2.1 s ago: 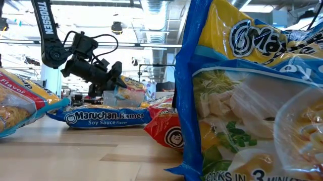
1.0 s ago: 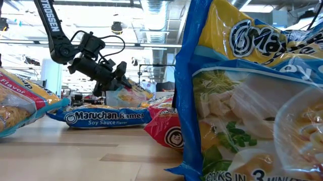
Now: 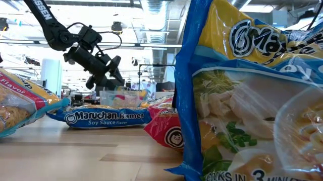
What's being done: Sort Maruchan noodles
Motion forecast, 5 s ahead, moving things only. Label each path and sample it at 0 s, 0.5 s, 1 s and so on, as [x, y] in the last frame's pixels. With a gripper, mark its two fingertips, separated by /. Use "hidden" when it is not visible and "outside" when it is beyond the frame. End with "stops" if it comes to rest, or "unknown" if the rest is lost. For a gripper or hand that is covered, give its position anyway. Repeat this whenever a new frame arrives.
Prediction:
robot's left gripper: [118, 86]/[124, 81] [118, 55]/[123, 49] [114, 33]/[116, 24] [116, 11]/[117, 2] [120, 2]/outside [121, 1]/outside outside outside stops
robot's right gripper: [196, 16]/[197, 19] [206, 20]/[206, 23] [216, 21]/[216, 24] [228, 7]/[229, 11] [256, 26]/[259, 31] [272, 37]/[274, 43] [298, 40]/[304, 45] outside outside outside outside

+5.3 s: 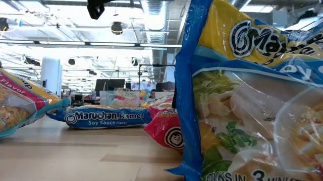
red and orange ramen packet: hidden hidden hidden hidden hidden hidden [194, 49] [179, 73] [176, 85] [175, 91] [175, 96]
robot's left gripper: outside outside outside [121, 6]/outside [120, 8]/outside [120, 11]/outside [120, 12]/[122, 1] [119, 14]/[121, 4] stops
robot's right gripper: outside outside [315, 76]/[315, 76] [241, 53]/[241, 53] [214, 49]/[214, 49] [204, 38]/[204, 38] [187, 45]/[187, 45] [178, 68]/[178, 68] [175, 84]/[175, 84] [177, 91]/[177, 91] [175, 94]/[178, 92]

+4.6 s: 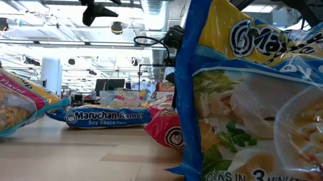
red and orange ramen packet: [175, 93] [175, 96] [175, 98] stops
robot's left gripper: [119, 15]/[121, 5] [118, 16]/[121, 6] [118, 17]/[120, 7] [118, 16]/[120, 6] [117, 17]/[120, 7] [117, 17]/[120, 7] [114, 15]/[116, 6] [105, 12]/[107, 2] [101, 15]/[102, 5] [100, 12]/outside [100, 11]/outside
robot's right gripper: [177, 92]/[177, 92] [175, 94]/[179, 93] [171, 83]/[176, 83] [167, 90]/[173, 93] [172, 102]/[177, 103] [170, 101]/[176, 102] [171, 81]/[175, 83] [189, 58]/[192, 62] [208, 14]/[210, 22] outside outside

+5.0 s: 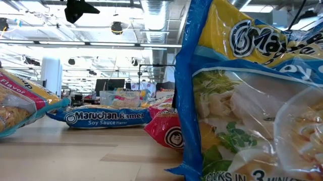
blue and yellow soy sauce ramen packet: [275, 103] [275, 103] [276, 104] [282, 105] [276, 97] [246, 71] [215, 44] [203, 36] [218, 55] [230, 72] [230, 81]
red beef ramen packet: [222, 129] [222, 129] [223, 129] [229, 129] [239, 128] [242, 127] [245, 126] stops
robot's left gripper: [100, 11]/outside [99, 14]/[99, 2] [98, 15]/[98, 3] [97, 16]/[97, 4] [97, 16]/[97, 4] [97, 16]/[97, 4] [97, 17]/[97, 5] [97, 21]/[99, 11] [96, 24]/[100, 16] stops
robot's right gripper: outside outside/[283, 23] outside/[283, 63] outside/[303, 77] outside/[322, 65] [270, 12]/[269, 13] [209, 16]/[209, 16] [209, 36]/[209, 36] [223, 52]/[223, 52] [238, 70]/[237, 70] [235, 77]/[235, 77]

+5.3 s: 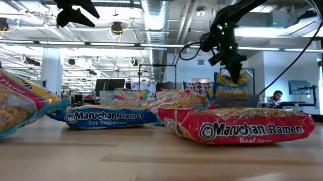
blue and yellow soy sauce ramen packet: [231, 87] [231, 94] [225, 94] [222, 100] stops
robot's left gripper: [96, 26]/[99, 18] [96, 26]/[99, 18] [96, 26]/[99, 18] [96, 26]/[99, 18] [96, 26]/[99, 18] [100, 26]/[103, 20] [103, 12]/[105, 4] [95, 12]/[95, 1] [92, 8]/outside stops
robot's right gripper: [236, 82]/[236, 82] [237, 90]/[237, 90] [229, 91]/[228, 90] [225, 91]/[225, 89] [219, 80]/[219, 78] [217, 73]/[217, 71] [222, 69]/[223, 69] [222, 53]/[224, 60] [237, 53]/[240, 65] [184, 50]/[197, 68] [164, 65]/[176, 77]

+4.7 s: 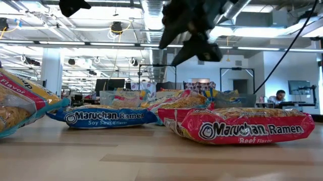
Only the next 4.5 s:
teal, yellow and pink ramen packet: [178, 107] [178, 107] [178, 107] [178, 107] [179, 109] [181, 111] [156, 93] [143, 63] [138, 47] [140, 43]
robot's left gripper: [91, 7]/outside [91, 7]/outside [92, 9]/outside [92, 9]/outside [92, 10]/outside [92, 11]/outside [92, 11]/outside [96, 18]/[98, 6] [112, 31]/[116, 20] [127, 35]/[131, 24]
robot's right gripper: [161, 48]/[174, 65] [177, 76]/[189, 85] [183, 82]/[193, 89] [182, 88]/[192, 94] [179, 104]/[190, 109] [184, 106]/[185, 107] [160, 80]/[160, 80] [144, 44]/[144, 44] [143, 34]/[143, 34] [145, 30]/[145, 31]

